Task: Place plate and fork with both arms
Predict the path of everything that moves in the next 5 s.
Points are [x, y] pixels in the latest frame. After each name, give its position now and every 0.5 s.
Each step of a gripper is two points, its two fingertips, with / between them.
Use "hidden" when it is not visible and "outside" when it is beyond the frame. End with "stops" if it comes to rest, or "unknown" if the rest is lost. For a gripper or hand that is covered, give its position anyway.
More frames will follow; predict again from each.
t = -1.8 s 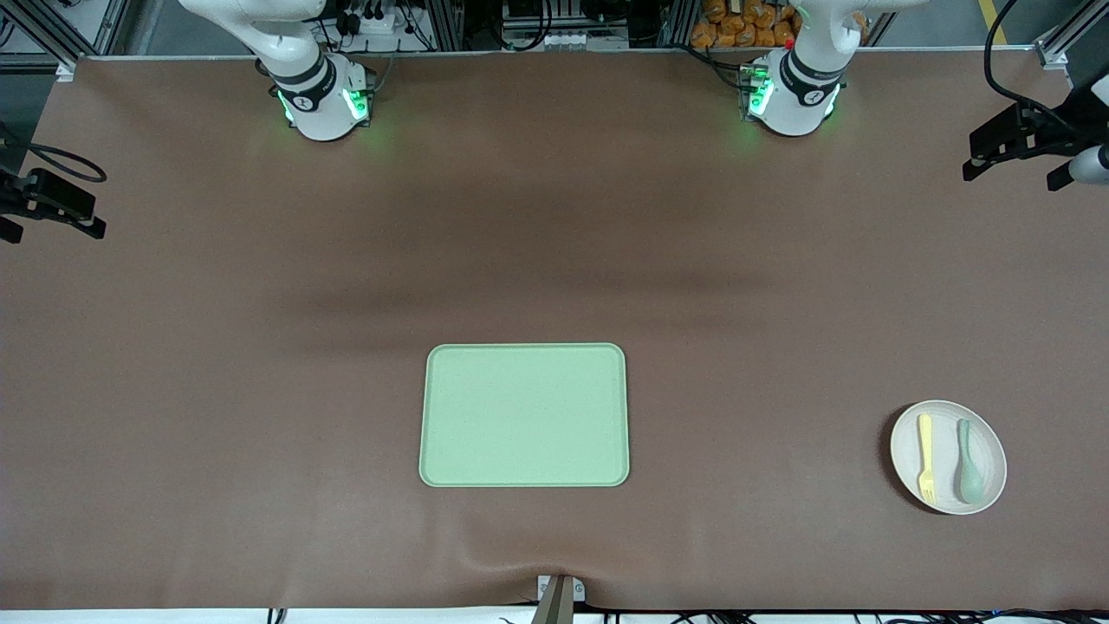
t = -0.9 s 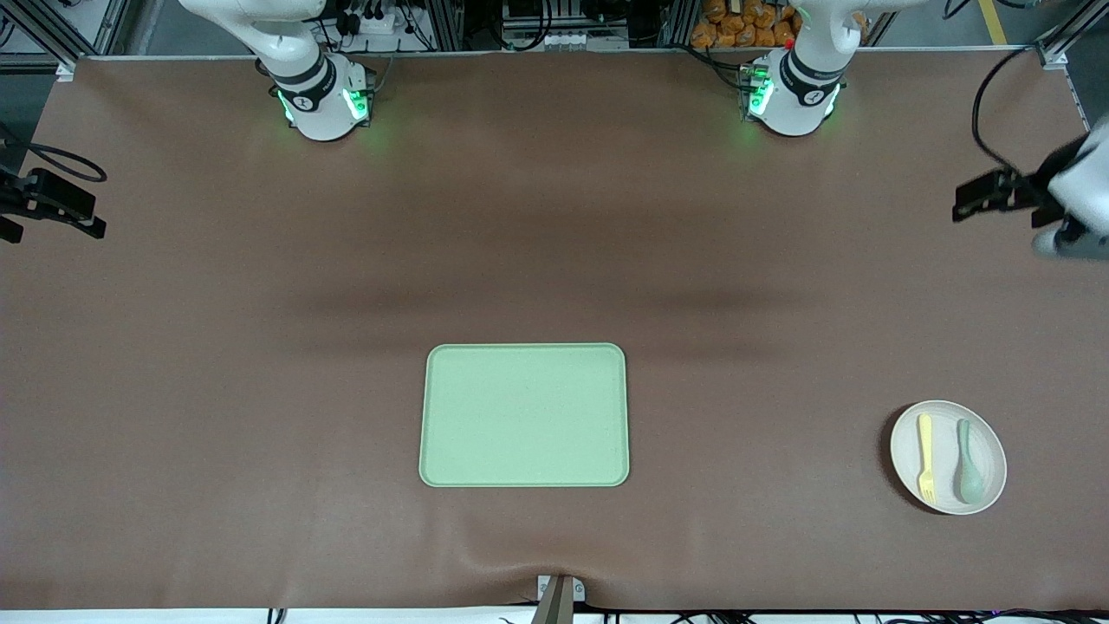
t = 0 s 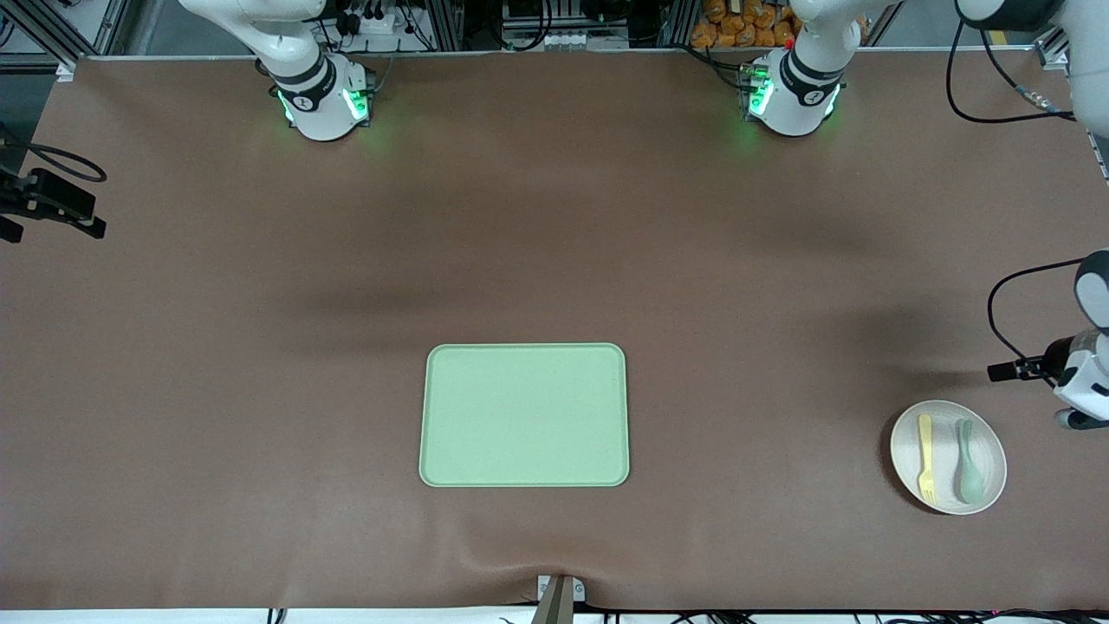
round beige plate: [948, 458] [948, 458] [948, 458] [948, 458] [948, 458] [948, 458] [949, 458] [952, 459] [957, 466] [943, 477] [893, 486]
yellow fork: [925, 458] [925, 458] [925, 458] [925, 458] [925, 458] [925, 458] [927, 458] [931, 459] [937, 469] [922, 481] [872, 489]
pale green spoon: [969, 465] [969, 465] [969, 465] [969, 465] [969, 465] [969, 465] [970, 465] [974, 466] [979, 471] [964, 481] [915, 492]
robot's left gripper: [993, 375]/[1047, 367] [1002, 396]/[1055, 389] [1027, 432]/[1080, 422] [1016, 449]/[1062, 435] [1016, 454]/[1062, 440] [1010, 462]/[1056, 448] [992, 467]/[1036, 454] [994, 470]/[1019, 462] [1003, 471]/[1009, 469] [1008, 475]/[1012, 474] [952, 493]/[955, 493]

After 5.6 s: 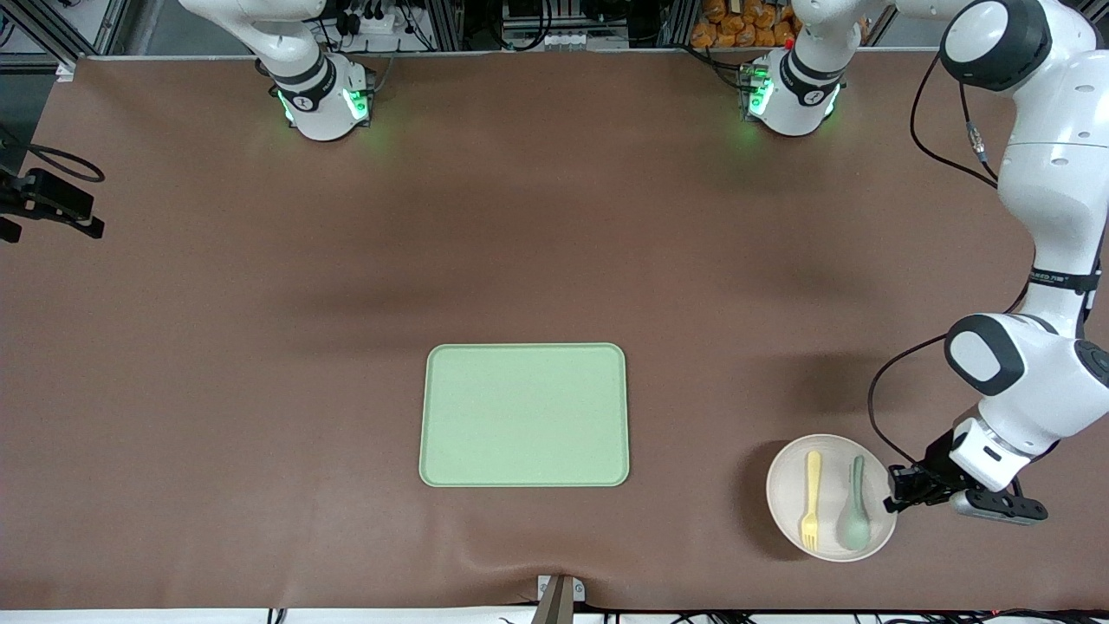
round beige plate: [832, 497] [732, 488] [668, 477] [618, 458] [575, 440] [571, 429] [563, 419] stops
yellow fork: [811, 499] [712, 489] [651, 480] [603, 463] [563, 445] [559, 434] [550, 424] stops
pale green spoon: [854, 506] [754, 498] [692, 486] [643, 465] [601, 445] [595, 434] [585, 427] [578, 431] stops
robot's left gripper: [888, 509]/[890, 510] [782, 502]/[784, 502] [723, 485]/[725, 485] [665, 463]/[667, 463] [623, 439]/[626, 439] [619, 429]/[622, 429] [608, 420]/[611, 420] [600, 419]/[618, 419] [620, 446]/[668, 442] [705, 486]/[753, 472] [765, 467]/[814, 455]
robot's right gripper: [21, 235]/[98, 231] [24, 238]/[101, 234] [35, 248]/[108, 244] [51, 255]/[121, 251] [53, 260]/[121, 257] [74, 264]/[137, 262] [96, 270]/[157, 268] [160, 296]/[220, 290] [241, 331]/[299, 328] [330, 359]/[384, 369] [421, 382]/[470, 399]

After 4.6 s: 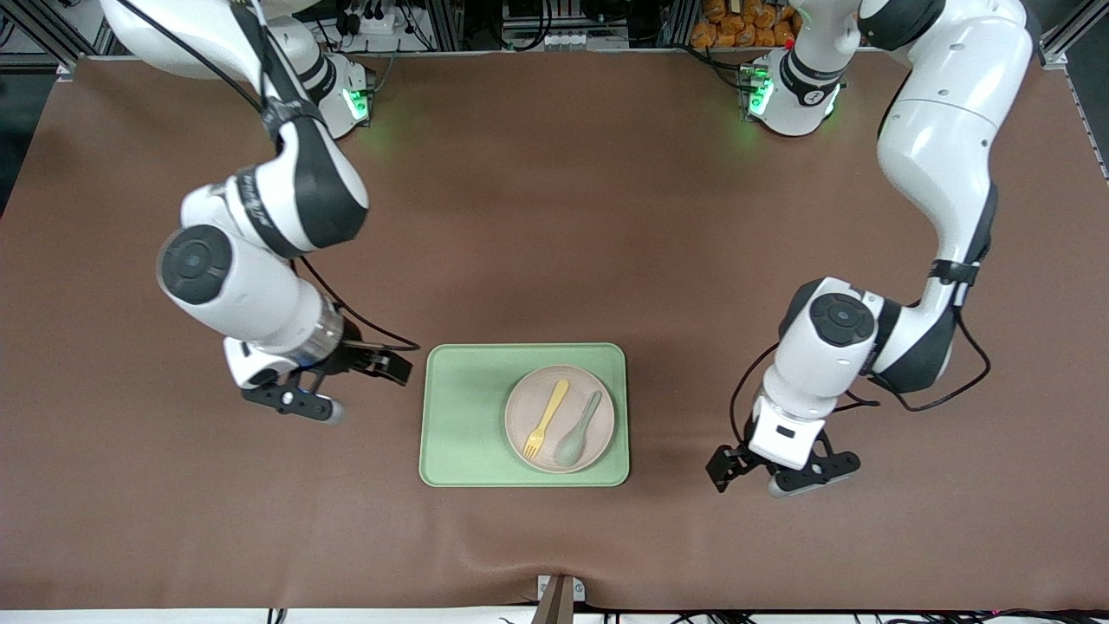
robot's left gripper: [718, 487]/[766, 472] [778, 460]/[827, 448] [786, 448]/[836, 437] [784, 437]/[834, 426] [777, 419]/[829, 409] stops
robot's right gripper: [351, 366]/[403, 379] [435, 387]/[484, 404] [446, 407]/[493, 423] [461, 413]/[507, 428] [504, 409]/[546, 422] [522, 406]/[556, 417] [525, 408]/[558, 419] [529, 406]/[561, 417] [533, 403]/[563, 412] [539, 399]/[566, 407] [545, 401]/[559, 406]

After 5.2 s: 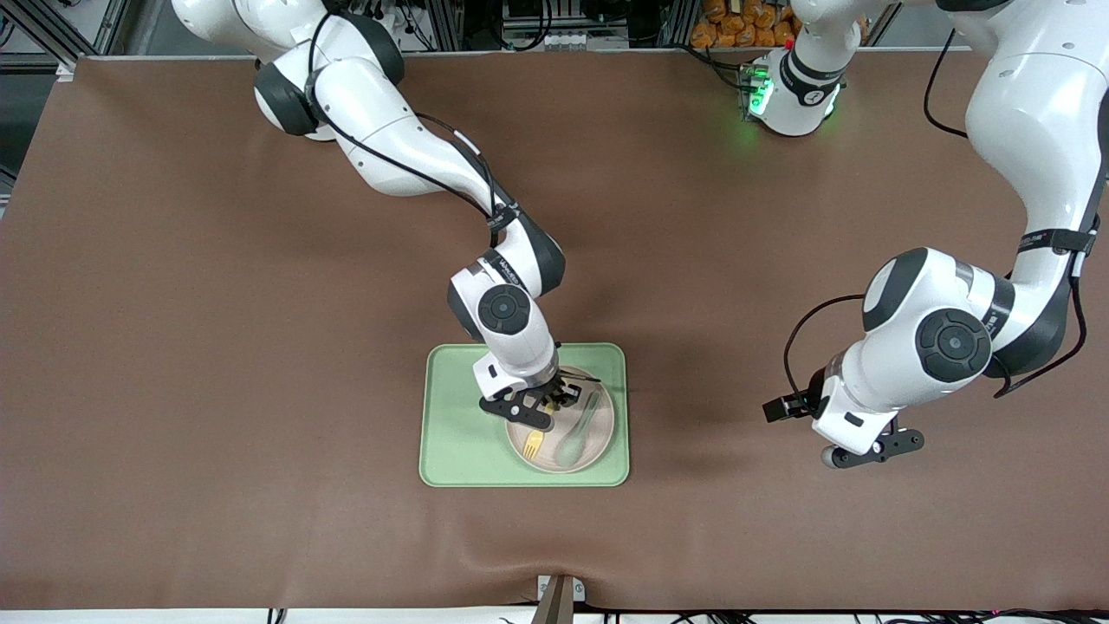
yellow fork: [546, 421] [540, 424] [532, 426] [513, 424] [495, 423] [483, 425] [473, 426] stops
robot's left gripper: [773, 414]/[824, 401] [773, 414]/[824, 401] [773, 414]/[824, 401] [773, 414]/[824, 401] [773, 414]/[824, 401] [801, 410]/[853, 396] [889, 392]/[944, 373] [913, 370]/[973, 352] [963, 334]/[1028, 320] [986, 293]/[1054, 283] [966, 237]/[1039, 234]
robot's right gripper: [545, 402]/[558, 406] [546, 403]/[551, 405] [540, 411]/[545, 413] [504, 423]/[510, 425] [483, 406]/[488, 407] [469, 414]/[473, 414] [475, 406]/[483, 407] [456, 402]/[489, 406] [349, 398]/[403, 407] [235, 386]/[293, 398] [140, 356]/[203, 367]

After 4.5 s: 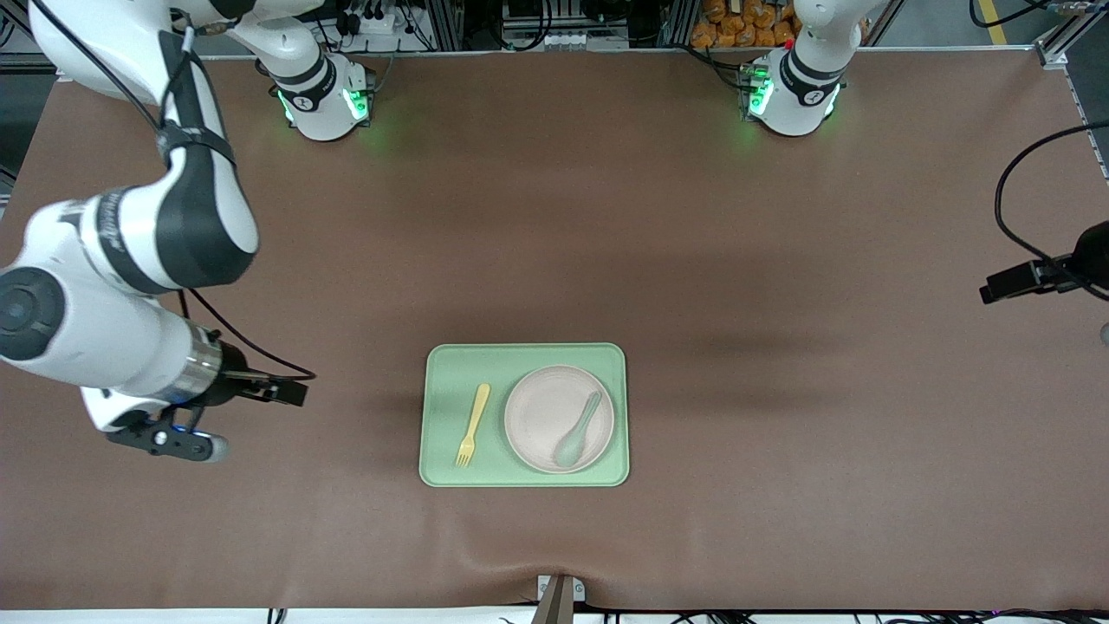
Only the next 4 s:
robot's left gripper: [985, 297]/[1052, 287] [967, 243]/[1040, 237] [979, 183]/[1054, 187] [938, 197]/[1011, 199] [951, 214]/[1025, 214] stops
robot's right gripper: [241, 387]/[299, 399] [146, 360]/[208, 370] [100, 316]/[166, 328] [76, 257]/[141, 271] [73, 245]/[139, 255] [47, 247]/[118, 257] stops

